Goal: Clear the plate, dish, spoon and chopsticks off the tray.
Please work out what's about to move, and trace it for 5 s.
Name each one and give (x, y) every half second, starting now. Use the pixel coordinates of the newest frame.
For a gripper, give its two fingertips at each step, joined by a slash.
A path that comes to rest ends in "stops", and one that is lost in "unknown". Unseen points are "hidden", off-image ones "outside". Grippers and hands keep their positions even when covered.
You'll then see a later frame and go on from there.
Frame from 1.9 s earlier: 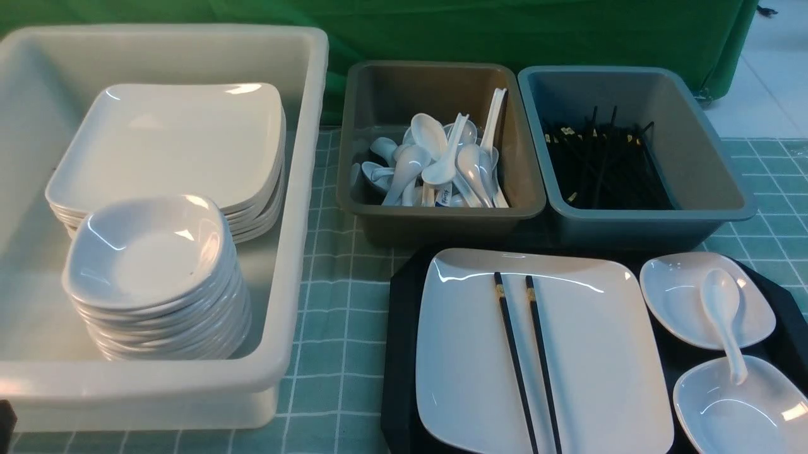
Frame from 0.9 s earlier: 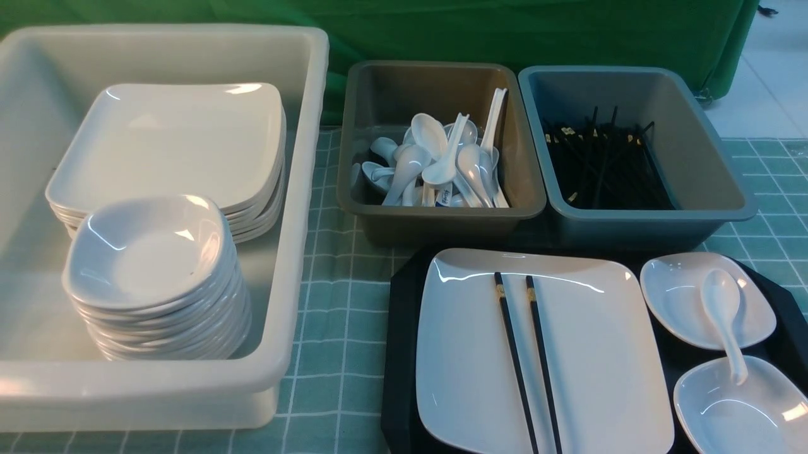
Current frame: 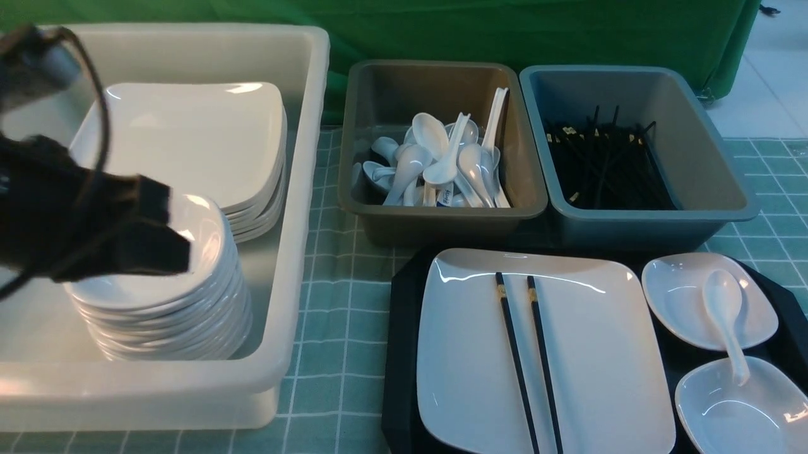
black chopstick: (516, 366) (516, 366) (516, 366) (525, 368) (540, 350) (573, 243) (631, 101) (609, 145) (598, 165) stops
black chopstick: (544, 368) (544, 368) (544, 368) (544, 370) (545, 350) (578, 243) (636, 101) (618, 144) (610, 164) stops
white soup spoon: (725, 318) (725, 318) (725, 318) (725, 318) (725, 318) (725, 318) (725, 318) (725, 318) (726, 320) (706, 307) (591, 227)
robot's left gripper: (210, 266)/(210, 266) (337, 331)/(337, 331) (307, 319)/(308, 320) (274, 331)/(276, 331) (268, 326)/(269, 327) (267, 329)/(268, 330) (269, 339)/(270, 339) (282, 319)/(283, 319) (285, 324)/(287, 324) stops
robot's right gripper: outside (772, 351)/(776, 351) (533, 348)/(584, 329) (507, 369)/(565, 347) (523, 368)/(536, 363) (574, 144)/(588, 143) (616, 87)/(640, 89) (718, 120)/(723, 119) (721, 312)/(779, 316) (712, 332)/(732, 334) (629, 184)/(648, 185)

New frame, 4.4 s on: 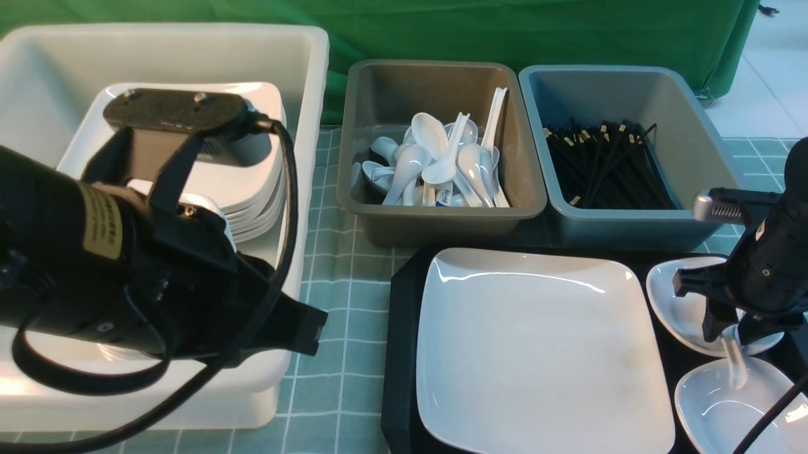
white soup spoon: (728, 323) (614, 243) (499, 163) (456, 148) (458, 159) stops
small white dish: (745, 411) (745, 411) (745, 411) (745, 411) (745, 411) (749, 409) (761, 373) (658, 244) (222, 153) (114, 214) (126, 227)
robot's left gripper: (286, 324)/(287, 325) (286, 326)/(288, 326) (276, 346)/(277, 347) (275, 348)/(276, 349) (294, 328)/(295, 329) (294, 328)/(295, 328) (285, 329)/(286, 330) (65, 298)/(66, 298) outside outside outside
robot's right gripper: (706, 331)/(740, 334) (677, 240)/(697, 242) (454, 113)/(469, 114) (466, 165)/(504, 160) (807, 209)/outside outside/(740, 444) outside/(744, 447) (656, 196)/(661, 194) (175, 150)/(180, 144) (109, 257)/(119, 239) (112, 238)/(154, 166)

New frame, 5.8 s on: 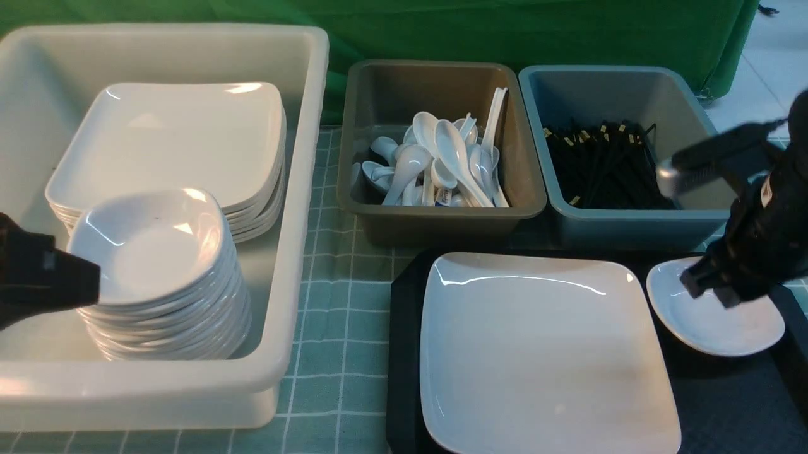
small white dish: (715, 306) (722, 306) (687, 255) (364, 86) (128, 192) (137, 250) (140, 241) (140, 241) hidden hidden (140, 241)
white square plate: (545, 358) (547, 357) (553, 354) (553, 354) (553, 354) (553, 354) (553, 354) (553, 354) (613, 356) (673, 357) (675, 357)
robot's left gripper: (90, 284)/(91, 284) (119, 300)/(121, 300) (117, 300)/(119, 300) outside outside outside (118, 321)/(119, 321) (263, 344)/(263, 344) (351, 387)/(351, 387) (472, 375)/(476, 376) (521, 393)/(578, 401)
robot's right gripper: (718, 294)/(744, 282) (683, 354)/(723, 333) (693, 293)/(699, 290) (276, 89)/(282, 82) (113, 234)/(118, 224) (184, 279)/(222, 211) (729, 139)/(733, 137) (665, 376)/(713, 389) (706, 384)/(719, 387) (750, 393)/outside (742, 321)/(805, 315)

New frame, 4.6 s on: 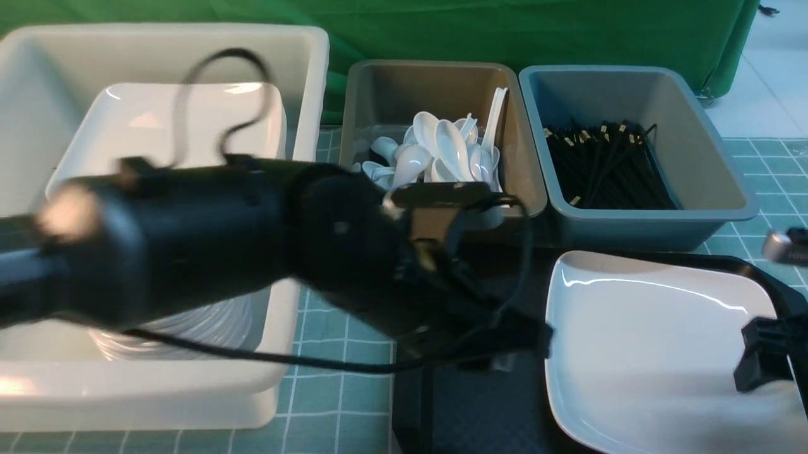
white square plate: (673, 357) (675, 357) (707, 363) (661, 355) (624, 339) (596, 285) (498, 168) (294, 50) (152, 33) (121, 76) (151, 114)
robot's left gripper: (501, 357)/(517, 361) (527, 391)/(585, 398) (578, 404)/(587, 404) (547, 346)/(549, 347) (525, 295)/(526, 295) (504, 225)/(506, 226) (410, 107)/(412, 107) outside outside (1, 52)/(3, 51) (41, 111)/(43, 110)
robot's right gripper: (739, 375)/outside (748, 311)/outside (768, 290)/outside (769, 287)/outside (768, 281)/outside (768, 280)/outside (768, 278)/outside (768, 278)/outside (768, 277)/outside stops

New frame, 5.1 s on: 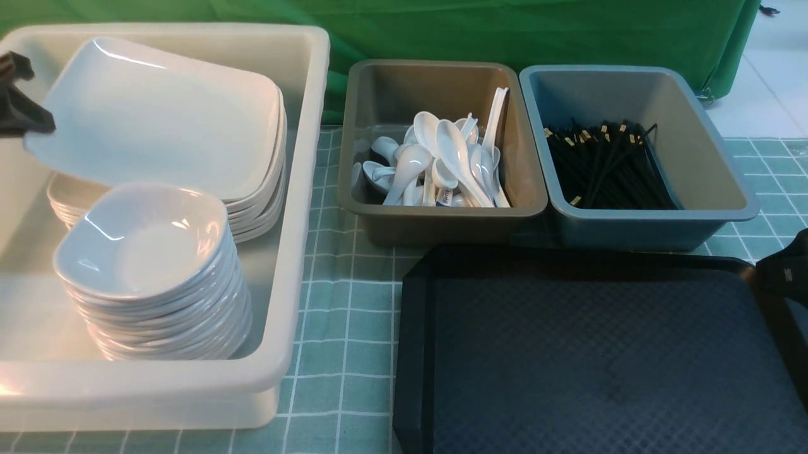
white square plate: (157, 121) (160, 136) (168, 144) stops
robot's left gripper: (44, 122)/(49, 120) (28, 120)/(67, 108) outside outside outside outside outside (27, 407)/(29, 406) stops
robot's right gripper: (767, 271)/outside (788, 244)/outside outside outside outside outside outside outside outside outside outside

